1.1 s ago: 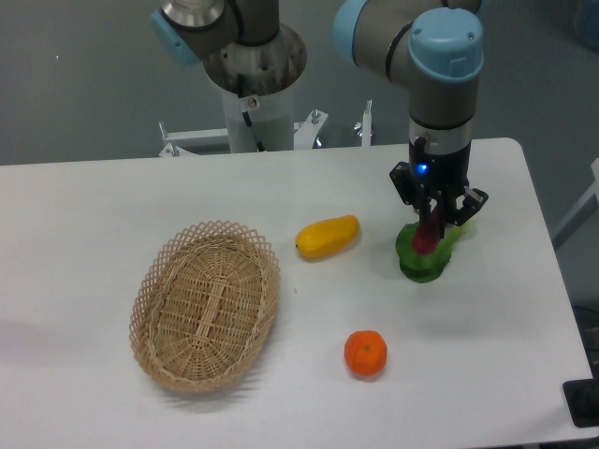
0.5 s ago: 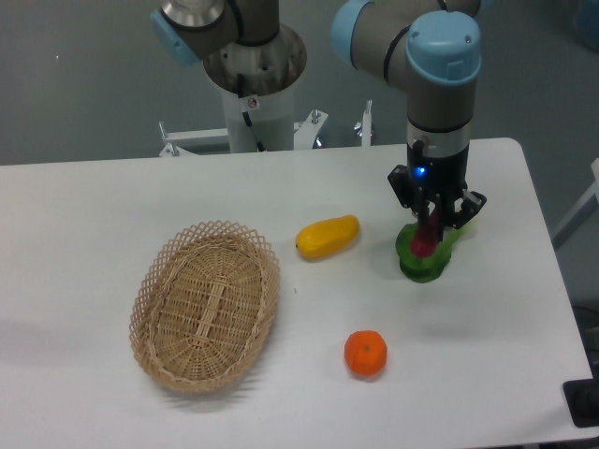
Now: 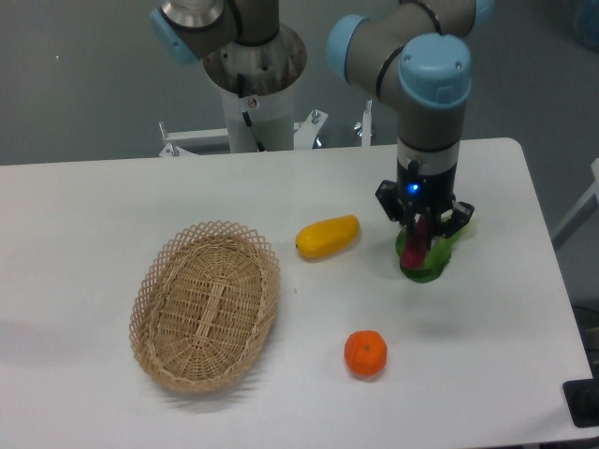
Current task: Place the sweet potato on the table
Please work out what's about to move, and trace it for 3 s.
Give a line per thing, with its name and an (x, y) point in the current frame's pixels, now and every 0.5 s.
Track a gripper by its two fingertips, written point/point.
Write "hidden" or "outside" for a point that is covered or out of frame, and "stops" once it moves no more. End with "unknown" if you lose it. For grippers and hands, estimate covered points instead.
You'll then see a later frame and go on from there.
purple sweet potato: (417, 241) (395, 267) (372, 282) (349, 286) (336, 289) stops
gripper: (431, 242)/(415, 237) (401, 273)/(386, 272) (384, 282)/(369, 281) (354, 287)/(341, 283) (362, 294)/(325, 280) (401, 296)/(351, 283) (477, 264)/(423, 247)

